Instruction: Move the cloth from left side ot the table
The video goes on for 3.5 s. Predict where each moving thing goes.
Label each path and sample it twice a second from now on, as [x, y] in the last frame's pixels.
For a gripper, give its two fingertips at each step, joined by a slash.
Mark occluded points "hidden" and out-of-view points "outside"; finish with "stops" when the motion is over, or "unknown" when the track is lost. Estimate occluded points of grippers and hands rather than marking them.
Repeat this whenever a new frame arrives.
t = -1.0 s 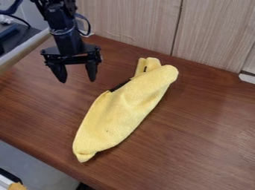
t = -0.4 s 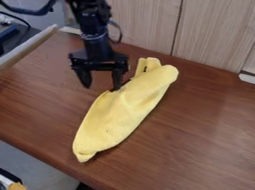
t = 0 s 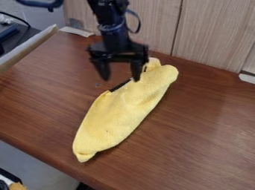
yellow cloth: [123, 108] [127, 111] [129, 111] [109, 97] [84, 86] [67, 82] stops
black robot gripper: [106, 80]/[136, 81] [122, 94]/[151, 98] [127, 98]/[155, 103] [103, 86]/[131, 87] [75, 78]/[102, 76] [56, 75]/[83, 70] [56, 73]/[82, 69] [54, 57]/[82, 51]

